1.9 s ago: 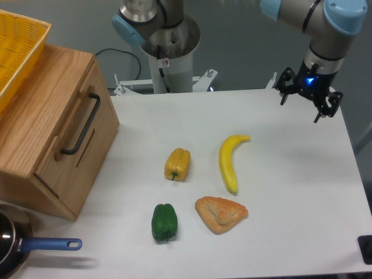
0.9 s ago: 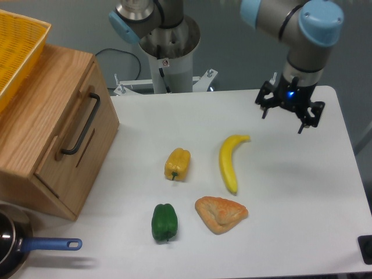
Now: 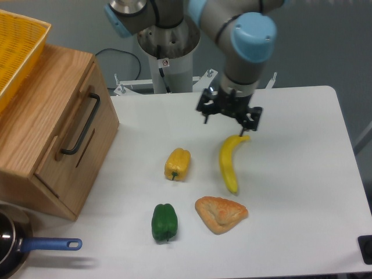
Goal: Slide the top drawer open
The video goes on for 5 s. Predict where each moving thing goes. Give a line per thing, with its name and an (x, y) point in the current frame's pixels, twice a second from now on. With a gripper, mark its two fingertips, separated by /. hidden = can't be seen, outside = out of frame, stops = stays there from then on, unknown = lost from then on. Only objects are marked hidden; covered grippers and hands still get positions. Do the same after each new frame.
gripper: (241, 131)/(209, 119) (200, 137)/(165, 129) (156, 141)/(121, 132) (132, 136)/(96, 125) (120, 131)/(85, 120) (115, 132)/(79, 120) (115, 133)/(80, 121) (116, 132)/(81, 120) (116, 133)/(81, 121) (122, 133)/(87, 123) (129, 135)/(95, 125)

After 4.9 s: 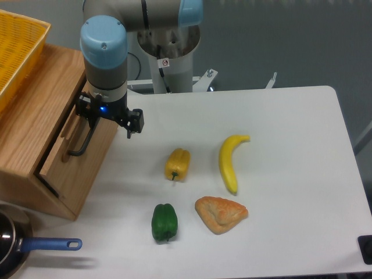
wooden top drawer with black handle: (31, 123) (36, 124) (43, 126) (50, 128) (59, 130) (71, 133) (81, 136) (87, 137) (91, 138) (96, 139) (101, 141)
gripper: (129, 135)/(95, 125) (134, 136)/(99, 127) (141, 138)/(107, 129) (148, 143)/(114, 135) (157, 143)/(123, 135) (172, 142)/(137, 135) (185, 141)/(149, 135) (191, 141)/(155, 136) (194, 142)/(159, 137) (200, 142)/(164, 137) (207, 142)/(171, 137)

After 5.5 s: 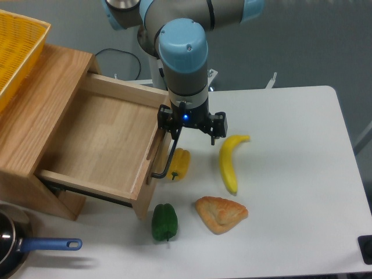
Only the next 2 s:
gripper: (212, 141)/(176, 136) (212, 141)/(177, 136) (207, 140)/(171, 135) (227, 127)/(188, 124) (255, 130)/(216, 125)

